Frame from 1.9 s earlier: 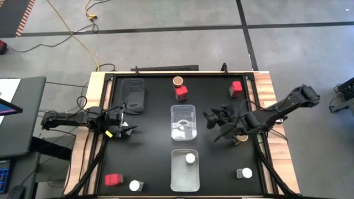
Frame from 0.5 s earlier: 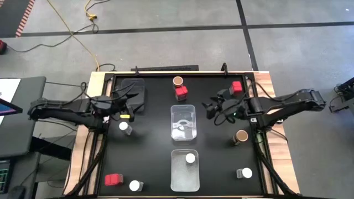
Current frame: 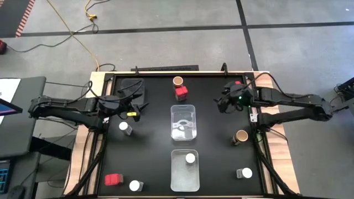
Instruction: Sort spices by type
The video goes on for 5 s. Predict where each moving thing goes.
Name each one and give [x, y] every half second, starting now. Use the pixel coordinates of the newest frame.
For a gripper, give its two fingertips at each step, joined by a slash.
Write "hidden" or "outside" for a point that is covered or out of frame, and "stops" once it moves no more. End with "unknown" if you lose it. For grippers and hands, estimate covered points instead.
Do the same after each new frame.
red-lidded spice jar: [236, 89] hidden hidden [236, 89] [236, 89] [236, 89] [236, 89] [233, 87] [229, 83] [222, 79] [192, 90]
robot's left gripper: [144, 94]/[149, 103] [144, 94]/[149, 103] [142, 89]/[148, 96] stops
robot's right gripper: [213, 99]/[221, 92] [221, 90]/[231, 86] [222, 89]/[232, 85] [231, 83]/[243, 81] [232, 86]/[243, 84] [231, 88]/[242, 86] [231, 90]/[242, 88] [232, 91]/[241, 89] [232, 90]/[240, 89] [221, 82]/[228, 79] [194, 92]/[197, 83]

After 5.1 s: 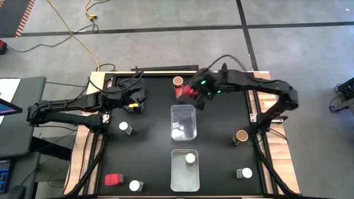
red-lidded spice jar: [185, 92] [182, 108] [182, 110] [183, 111] stops
robot's right gripper: [190, 97]/[192, 88] [187, 113]/[187, 105] [186, 116]/[186, 108] [186, 117]/[186, 109] [186, 115]/[186, 107] [186, 115]/[186, 106] [186, 115]/[186, 106] [186, 115]/[186, 106] [186, 116]/[186, 105] [189, 113]/[190, 101] [201, 112]/[207, 103]

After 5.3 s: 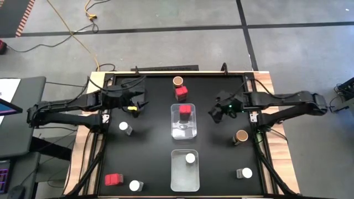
robot's left gripper: [145, 93]/[149, 101] [145, 94]/[149, 103] [134, 108]/[136, 118] [127, 119]/[124, 129] [125, 122]/[121, 132] [129, 123]/[123, 132] [126, 124]/[121, 134] [129, 125]/[124, 134] [129, 126]/[125, 134] stops

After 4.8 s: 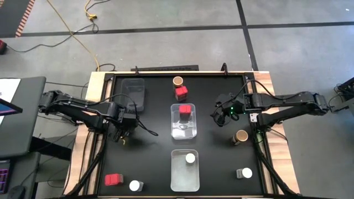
white-lidded spice jar: hidden hidden [135, 128] [147, 129] [158, 131] hidden hidden hidden hidden hidden hidden
robot's left gripper: [127, 127]/[123, 133] [126, 125]/[123, 132] [135, 127]/[134, 134] [143, 124]/[144, 132] [164, 131]/[166, 140] [175, 149]/[176, 158] [175, 152]/[176, 160] [176, 154]/[177, 162] [177, 155]/[178, 163] stops
robot's right gripper: [209, 116]/[215, 107] [209, 116]/[215, 108] [216, 119]/[222, 110] [222, 121]/[228, 112] stops

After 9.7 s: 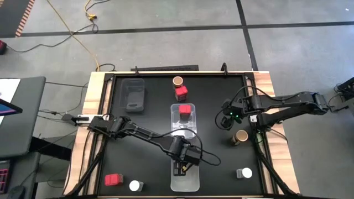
robot's left gripper: [181, 156]/[181, 164] [181, 156]/[181, 164] [181, 156]/[181, 165] [181, 155]/[181, 166] [180, 155]/[181, 166] [180, 154]/[181, 165] [180, 154]/[180, 165] [180, 153]/[181, 166] [179, 152]/[180, 165] [179, 152]/[180, 164] [178, 144]/[179, 158]

